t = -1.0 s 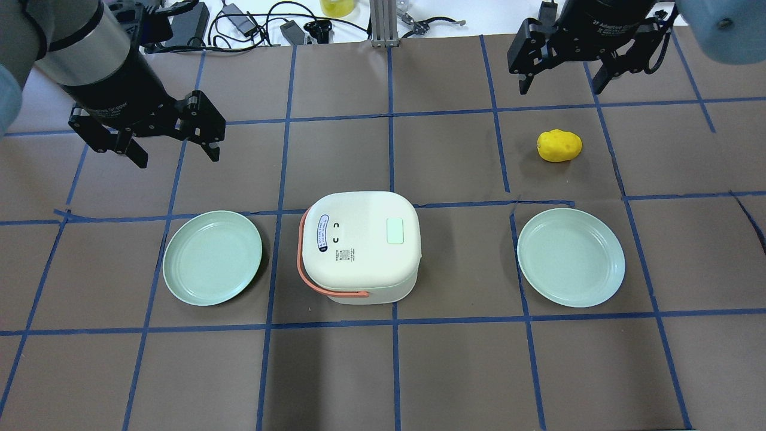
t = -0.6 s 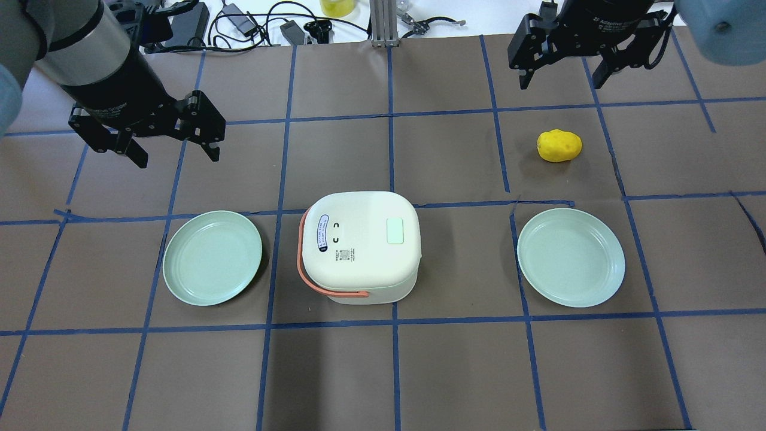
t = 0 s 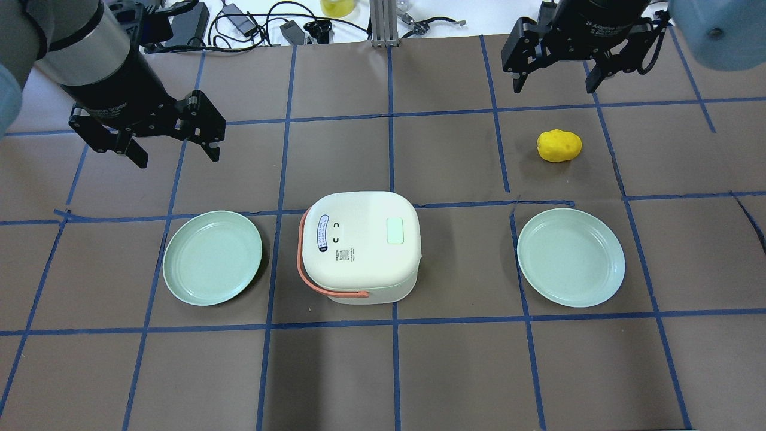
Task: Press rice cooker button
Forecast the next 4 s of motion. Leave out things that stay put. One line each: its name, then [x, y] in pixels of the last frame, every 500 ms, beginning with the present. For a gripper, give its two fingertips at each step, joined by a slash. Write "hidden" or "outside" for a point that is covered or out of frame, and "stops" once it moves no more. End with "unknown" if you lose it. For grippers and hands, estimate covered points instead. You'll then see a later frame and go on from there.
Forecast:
white rice cooker lid: [361, 239] [361, 239] [361, 239] [361, 239] [361, 239] [361, 239] [361, 237] [342, 225] [296, 220]
robot's right gripper: [519, 86]/[587, 87] [465, 123]/[523, 128] [420, 184]/[452, 185] [408, 220]/[408, 220] [397, 226]/[397, 226] [398, 231]/[398, 231] [393, 216]/[409, 216] [410, 159]/[467, 159] [487, 97]/[552, 95]

